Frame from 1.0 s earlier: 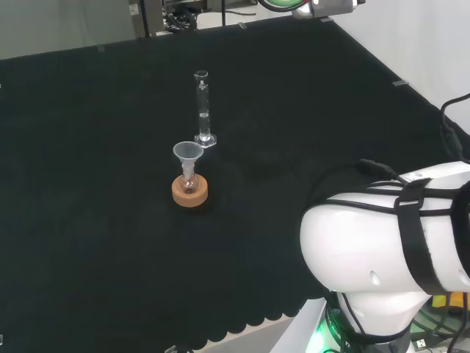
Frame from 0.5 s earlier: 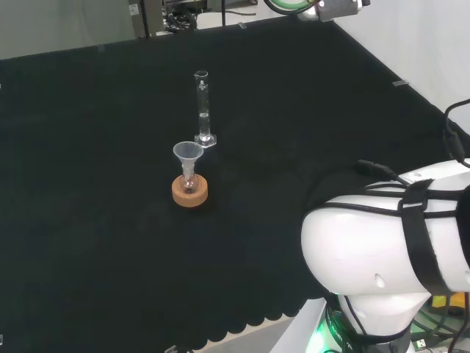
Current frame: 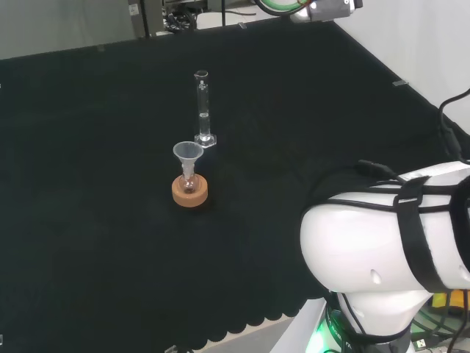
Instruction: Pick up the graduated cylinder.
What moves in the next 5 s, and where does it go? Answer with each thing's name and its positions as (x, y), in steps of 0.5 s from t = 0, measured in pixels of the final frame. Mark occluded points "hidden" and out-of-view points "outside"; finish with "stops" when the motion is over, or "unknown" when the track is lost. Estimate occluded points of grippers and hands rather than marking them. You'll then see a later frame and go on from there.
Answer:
robot's hand: outside outside outside (238, 38) (223, 45) (215, 58) (225, 83) (217, 89) (212, 99) (206, 103) (200, 104)

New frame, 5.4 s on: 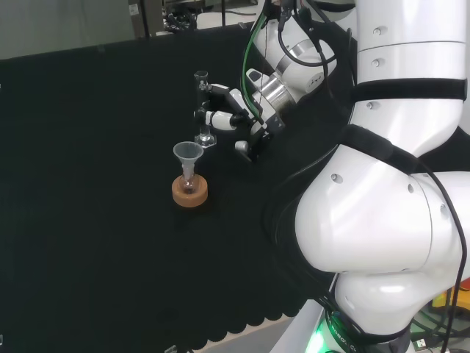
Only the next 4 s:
clear graduated cylinder: (204, 111) (204, 111) (204, 111) (204, 111) (204, 111) (206, 110) (212, 103) (218, 96) (222, 90)
robot's hand: (200, 105) (198, 108) (198, 108) (198, 110) (197, 109) (197, 107) (199, 106) (203, 100) (217, 91)

